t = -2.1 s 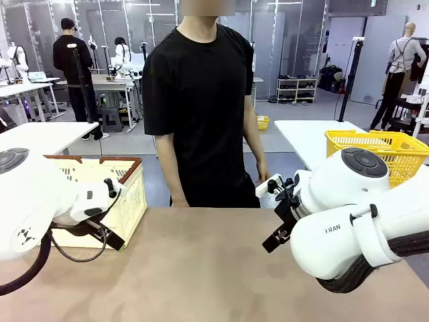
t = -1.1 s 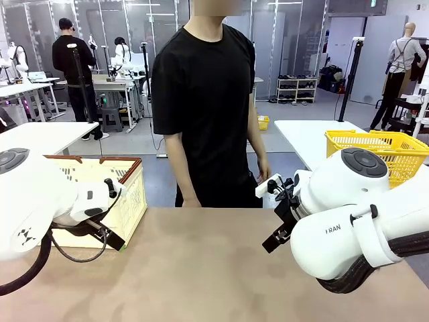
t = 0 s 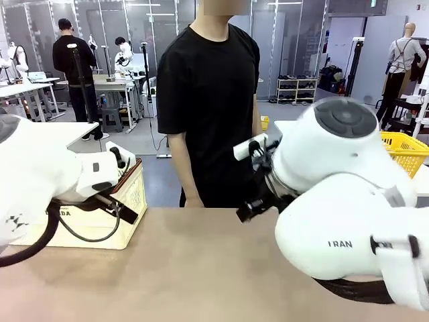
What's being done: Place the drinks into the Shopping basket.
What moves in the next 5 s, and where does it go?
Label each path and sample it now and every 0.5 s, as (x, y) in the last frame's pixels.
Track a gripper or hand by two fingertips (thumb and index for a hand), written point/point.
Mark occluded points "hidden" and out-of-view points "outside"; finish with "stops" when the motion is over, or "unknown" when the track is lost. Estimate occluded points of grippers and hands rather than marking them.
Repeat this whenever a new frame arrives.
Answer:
green soda can: hidden hidden hidden hidden hidden (346, 117) (279, 159) (232, 201) (215, 239) (212, 247) (212, 247)
hand on the left: (204, 215)/(199, 225) (219, 211)/(214, 222) (263, 187)/(261, 198) (311, 165)/(311, 175) (363, 144)/(367, 154) (347, 112)/(357, 116) (278, 149)/(285, 160) (231, 186)/(233, 202) (218, 224)/(213, 241) (227, 207)/(226, 218) (231, 194)/(233, 201)
hand on the right: (259, 178)/(264, 185) outside outside (290, 170)/(294, 178) outside outside outside (275, 181)/(277, 189) (260, 173)/(262, 179) (265, 171)/(267, 177) (277, 159)/(278, 165)
robot's left gripper: (133, 222)/(109, 207) (137, 207)/(111, 188) (116, 224)/(92, 207) (101, 244)/(75, 233) (101, 241)/(75, 231) (101, 241)/(75, 232) (101, 241)/(75, 232) (101, 241)/(75, 232) (101, 241)/(75, 232) (101, 241)/(75, 232) (107, 243)/(82, 232)
robot's right gripper: (278, 206)/(248, 220) (280, 184)/(245, 202) (307, 198)/(275, 211) (318, 223)/(287, 225) stops

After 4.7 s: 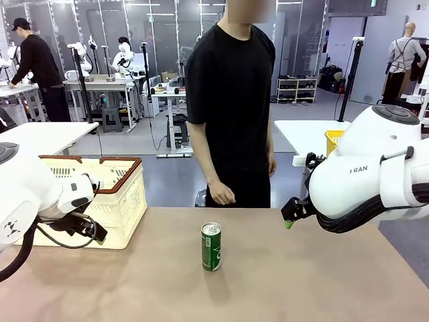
green soda can: hidden hidden hidden hidden hidden (335, 112) (311, 123) (281, 139) (268, 147) (268, 147) (262, 148)
hand on the left: (233, 195)/(235, 202) (230, 193)/(231, 201) (226, 192)/(226, 200) (213, 193)/(212, 201) (205, 197)/(204, 205) (212, 197)/(213, 205) (238, 171)/(239, 181) (255, 149)/(259, 160) (260, 142)/(268, 156) (263, 140)/(269, 155) (258, 140)/(262, 156)
hand on the right: (269, 171)/(270, 177) (281, 151)/(284, 157) (302, 134)/(307, 140) (345, 136)/(355, 140) (345, 137)/(355, 142) (342, 113)/(350, 123) (319, 111)/(325, 124) (288, 128)/(296, 140) (275, 137)/(282, 150) (278, 138)/(283, 151) (273, 139)/(277, 154)
robot's left gripper: (101, 241)/(75, 232) (120, 248)/(98, 235) (150, 235)/(134, 215) (183, 218)/(171, 197) (182, 218)/(170, 197) (193, 220)/(184, 197) (215, 222)/(211, 199) (215, 224)/(214, 202) (214, 231)/(215, 209) (212, 236)/(214, 216) (212, 246)/(213, 225)

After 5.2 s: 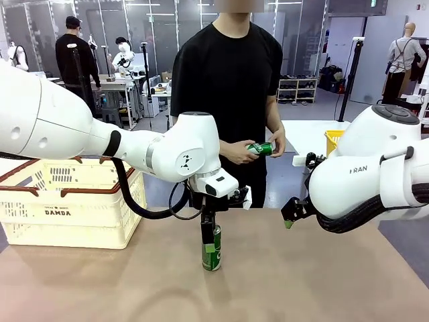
green soda can: (212, 247) (212, 247) (211, 248) (208, 240) (189, 203) (183, 178) (181, 168) (161, 158) (125, 144) (88, 142) (71, 148)
green soda can: (258, 149) (249, 151) (241, 153) (236, 155) (238, 155) (245, 152) (245, 152) (242, 153) stops
hand on the left: (255, 142)/(258, 156) (245, 144)/(249, 159) (237, 146)/(241, 161) (231, 148)/(235, 163) (232, 148)/(236, 163) (240, 146)/(245, 161) (240, 145)/(245, 160) (237, 145)/(242, 161) stops
hand on the right: (269, 140)/(272, 156) (259, 142)/(263, 157) (251, 144)/(255, 159) (245, 146)/(249, 161) (247, 145)/(250, 160) (255, 144)/(258, 158) (255, 143)/(257, 158) (252, 144)/(254, 159) stops
robot's left gripper: (212, 249)/(213, 228) (213, 249)/(214, 235) (214, 244)/(214, 241) (212, 244)/(213, 231) (187, 195)/(188, 183) (183, 166)/(182, 154) (184, 168)/(183, 156) (177, 164)/(175, 153) (130, 142)/(124, 133) (94, 138)/(84, 133) (77, 145)/(65, 141)

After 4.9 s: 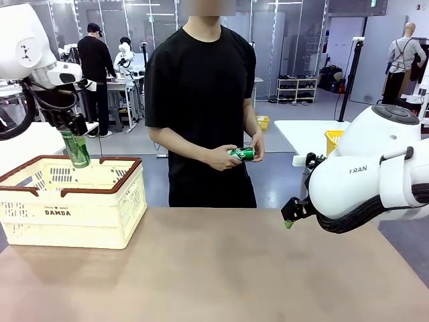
green soda can: (76, 146) (54, 157) (54, 160) (57, 168) (61, 184) (66, 198) hidden hidden hidden hidden hidden
robot's left gripper: (81, 143)/(69, 139) (62, 152)/(48, 149) (60, 156)/(46, 154) (63, 163)/(49, 161) (67, 180)/(55, 179) (74, 195)/(62, 194) (72, 205)/(60, 204) (71, 204)/(59, 203) (71, 204)/(59, 203) (71, 205)/(54, 203) (70, 197)/(51, 194)

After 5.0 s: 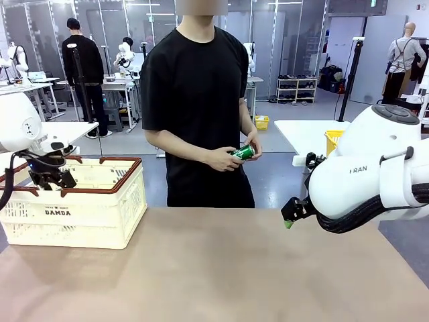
green soda can: (243, 154) (245, 153) (248, 151) (253, 158) (302, 199) (336, 233) (357, 253) stops
hand on the left: (236, 148)/(244, 162) (238, 149)/(247, 161) (241, 149)/(251, 160) (249, 154)/(258, 163) (298, 193)/(306, 200) (329, 225)/(341, 238) (313, 216)/(323, 228) (254, 193)/(258, 200) (238, 193)/(239, 201) (229, 191)/(229, 199) (222, 193)/(222, 201)
hand on the right: (245, 143)/(253, 158) (246, 142)/(256, 155) (248, 140)/(259, 152) (263, 150)/(271, 161) outside outside outside (280, 170)/(286, 177) (304, 141)/(311, 146) (359, 137)/(369, 141) (362, 139)/(372, 144)
robot's left gripper: (70, 197)/(51, 194) (67, 177)/(48, 171) (67, 171)/(47, 165) (67, 173)/(47, 166) (68, 170)/(48, 164) (66, 155)/(54, 143) (34, 178)/(29, 160) (27, 194)/(29, 174) (26, 190)/(28, 171) stops
robot's right gripper: (319, 224)/(288, 225) (319, 224)/(288, 225) (319, 224)/(288, 225) (319, 224)/(288, 225) (319, 224)/(288, 225) (319, 224)/(288, 225) (319, 224)/(288, 225) (319, 224)/(288, 225) (335, 214)/(303, 215) (374, 207)/(338, 205) (388, 210)/(350, 207)

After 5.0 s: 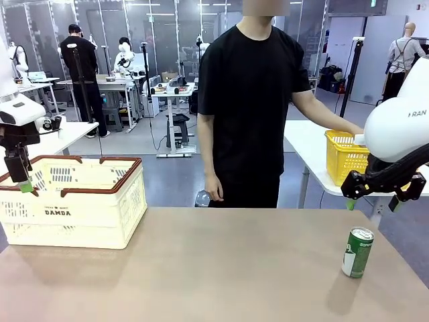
green soda can: (357, 253) (357, 253) (357, 253) (357, 253) (357, 253) (358, 254) (359, 254) (358, 221) (349, 210) (303, 218) (258, 226)
blue drink can: hidden (349, 114) (297, 129) (262, 139) (249, 142) (237, 144) (231, 145) (231, 144) (233, 144) hidden hidden
hand on the left: (222, 193)/(222, 201) (230, 188)/(234, 195) (245, 152)/(252, 163) (252, 134)/(261, 144) (247, 141)/(254, 144) (235, 142)/(242, 145) (229, 142)/(236, 146) (229, 142)/(236, 146) (230, 141)/(237, 146) (229, 143)/(236, 148) (227, 146)/(234, 151)
hand on the right: (362, 139)/(372, 144) (355, 101)/(363, 114) (302, 117)/(312, 129) (262, 127)/(275, 137) (250, 134)/(262, 142) (255, 161)/(263, 166) (237, 173)/(240, 180) (243, 180)/(248, 187) (245, 178)/(249, 186) outside outside
robot's right gripper: (388, 210)/(350, 207) (391, 223)/(353, 219) (385, 236)/(349, 232) (380, 241)/(345, 238) (376, 244)/(344, 241) (369, 247)/(349, 245) (369, 247)/(348, 245) (368, 217)/(346, 215) (360, 203)/(337, 202) (301, 216)/(281, 219) (254, 224)/(236, 231)

